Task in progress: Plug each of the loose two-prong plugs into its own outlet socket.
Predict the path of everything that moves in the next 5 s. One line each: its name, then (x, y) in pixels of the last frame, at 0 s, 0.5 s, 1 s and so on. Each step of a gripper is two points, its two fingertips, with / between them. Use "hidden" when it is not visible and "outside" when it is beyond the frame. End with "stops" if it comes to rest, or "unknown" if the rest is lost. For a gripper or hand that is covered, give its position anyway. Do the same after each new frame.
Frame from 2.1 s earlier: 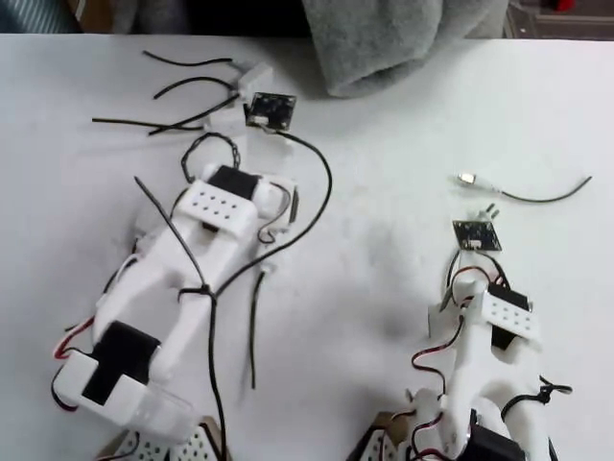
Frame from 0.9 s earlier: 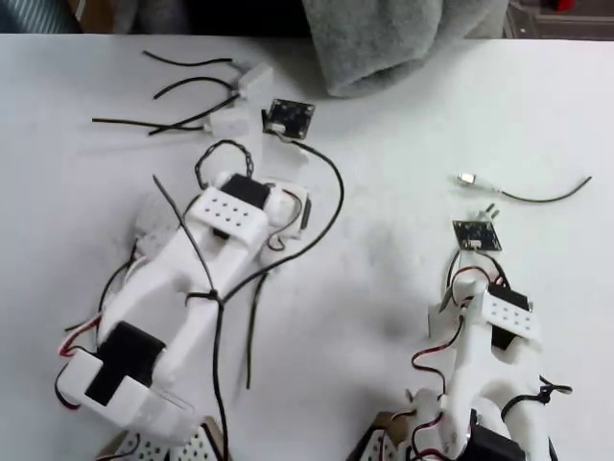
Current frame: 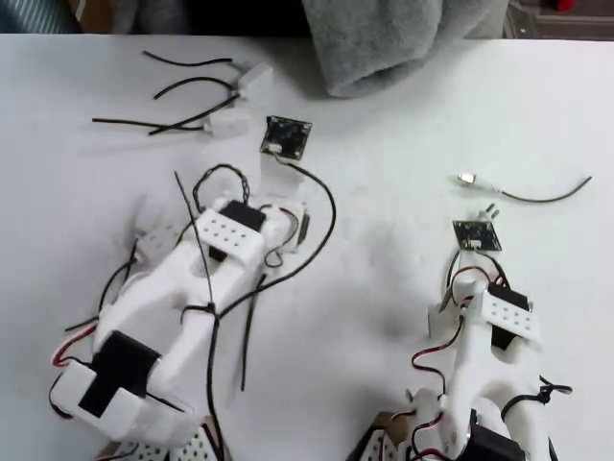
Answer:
white outlet socket with black cord: (268, 263) (271, 268) (271, 267) (271, 267) (271, 266) (255, 249) (240, 232) (239, 228) (240, 228) (239, 194) (238, 151)
white outlet socket with black cord: (256, 225) (256, 230) (254, 226) (252, 221) (250, 216) (232, 207) (213, 197) (212, 190) (213, 189) hidden hidden
left gripper: (250, 234)/(280, 247) (244, 244)/(305, 261) (245, 243)/(302, 258) (247, 241)/(299, 254) (248, 240)/(296, 251) (224, 196)/(265, 204) (200, 153)/(235, 158) (223, 171)/(275, 186) (216, 209)/(268, 221) (214, 183)/(261, 193) (216, 141)/(258, 151)

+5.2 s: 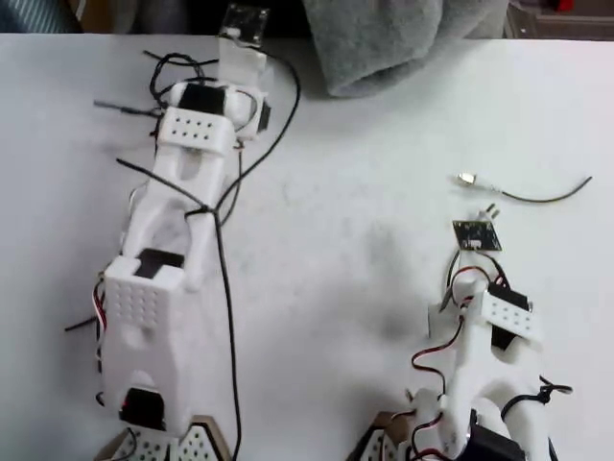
white outlet socket with black cord: (238, 134) (231, 121) (236, 109) stops
white outlet socket with black cord: (153, 250) (153, 250) (153, 250) (153, 250) (153, 250) (153, 250) (161, 250) (199, 252) (237, 255) (260, 251) (260, 256)
left gripper: (217, 124)/(256, 134) (206, 107)/(244, 111) (198, 100)/(238, 117) (139, 117)/(181, 147) (122, 197)/(163, 233) (131, 229)/(166, 260) (149, 241)/(180, 266) (190, 241)/(219, 262) (230, 240)/(259, 257) (242, 246)/(277, 251) (227, 247)/(279, 250)

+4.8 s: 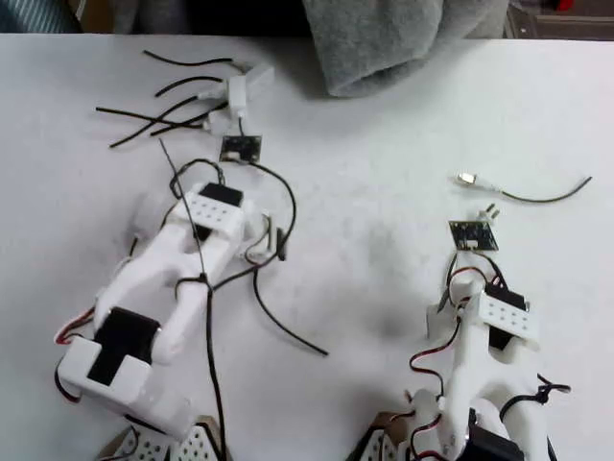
white two-prong plug with black cord: (501, 187) (501, 187) (501, 187) (501, 187) (501, 187) (501, 187) (508, 173) hidden hidden hidden (335, 245)
left gripper: (242, 254)/(282, 259) (205, 236)/(273, 236) (163, 209)/(256, 208) (157, 206)/(250, 207) (153, 203)/(247, 206) (153, 203)/(247, 205) (153, 203)/(247, 205) (153, 203)/(247, 205) (166, 202)/(250, 202) (181, 201)/(255, 200) (198, 198)/(263, 196)
right gripper: (452, 303)/(461, 306) (460, 290)/(470, 292) (519, 196)/(542, 192) (501, 191)/(524, 176) (484, 196)/(503, 175) (481, 193)/(491, 179) (491, 165)/(498, 153) (462, 99)/(472, 89) (412, 133)/(422, 120) (358, 193)/(368, 177) (312, 240)/(322, 222)

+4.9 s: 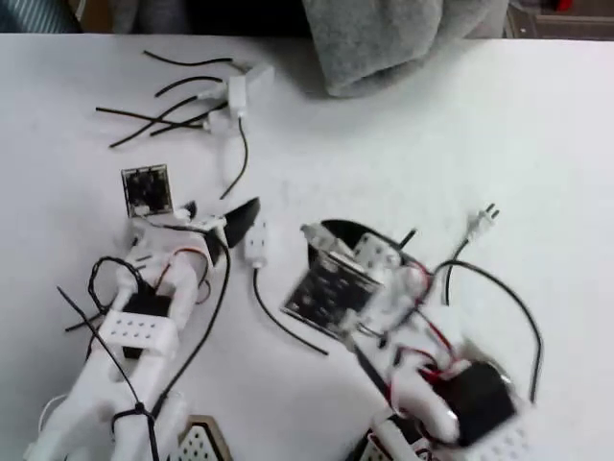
white two-prong plug with black cord: (338, 245) (324, 243) (310, 242) (317, 246) (351, 255) (363, 264) (364, 299) (371, 297) (373, 293) (373, 285) (376, 281)
left gripper: (194, 201)/(259, 198) (216, 185)/(278, 188) (238, 169)/(297, 178) (257, 162)/(312, 177) (264, 165)/(316, 184) (225, 157)/(276, 170) (186, 155)/(239, 159) stops
right gripper: (316, 241)/(325, 223) (300, 237)/(310, 221) (284, 233)/(294, 218) (290, 237)/(300, 223) (324, 247)/(335, 234) (339, 257)/(348, 244) (342, 296)/(349, 284) (348, 298)/(355, 285) (350, 294)/(357, 282) (350, 286)/(357, 274) (352, 282)/(360, 269)

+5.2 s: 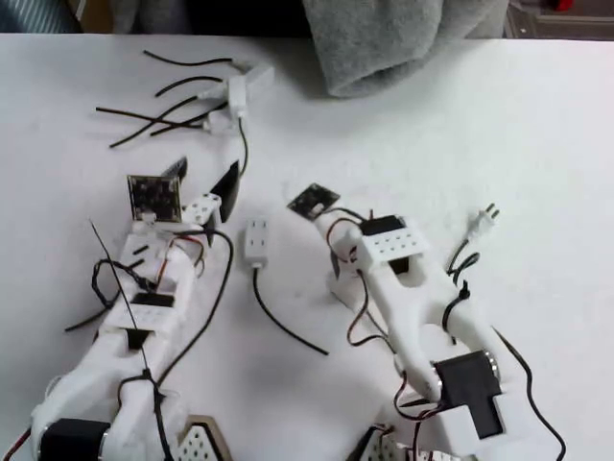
white two-prong plug with black cord: (378, 280) (376, 283) (373, 276) (370, 263) (357, 210) (344, 217) (328, 236) (314, 234) (312, 238) (316, 243) (321, 245)
left gripper: (185, 157)/(238, 159) (185, 157)/(238, 159) (185, 157)/(238, 159) (185, 157)/(238, 159) (185, 157)/(238, 159) (202, 153)/(255, 159) (236, 148)/(287, 159) (259, 149)/(303, 163) (271, 160)/(313, 173) (271, 168)/(314, 181) (271, 168)/(313, 182)
right gripper: (354, 280)/(363, 268) (352, 282)/(360, 270) (350, 273)/(358, 262) (347, 258)/(355, 247) (335, 199)/(345, 189) (319, 204)/(332, 195) (301, 222)/(314, 211) (289, 223)/(301, 211) (287, 226)/(298, 215) (290, 230)/(302, 218) (296, 232)/(308, 221)

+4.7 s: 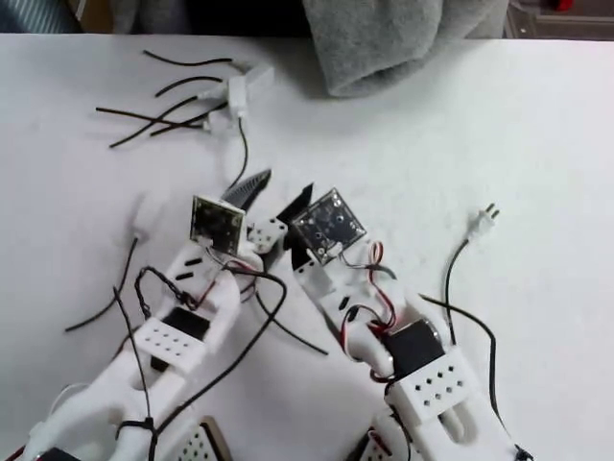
white two-prong plug with black cord: (318, 244) (323, 246) (330, 250) (330, 248) (336, 242) (349, 232) (316, 212) (272, 190) (251, 192) (246, 197) (244, 198)
left gripper: (271, 169)/(313, 182) (272, 168)/(314, 181) (267, 169)/(309, 182) (266, 169)/(308, 182) (238, 166)/(279, 175) (168, 160)/(210, 160) (137, 166)/(178, 161) (114, 174)/(155, 165) stops
right gripper: (292, 230)/(303, 219) (299, 233)/(311, 222) (305, 236)/(317, 226) (305, 234)/(317, 223) (309, 224)/(322, 214) (321, 209)/(335, 201) (290, 201)/(300, 190) (248, 194)/(253, 181) (231, 199)/(236, 185) (227, 204)/(232, 191) (224, 205)/(229, 191)

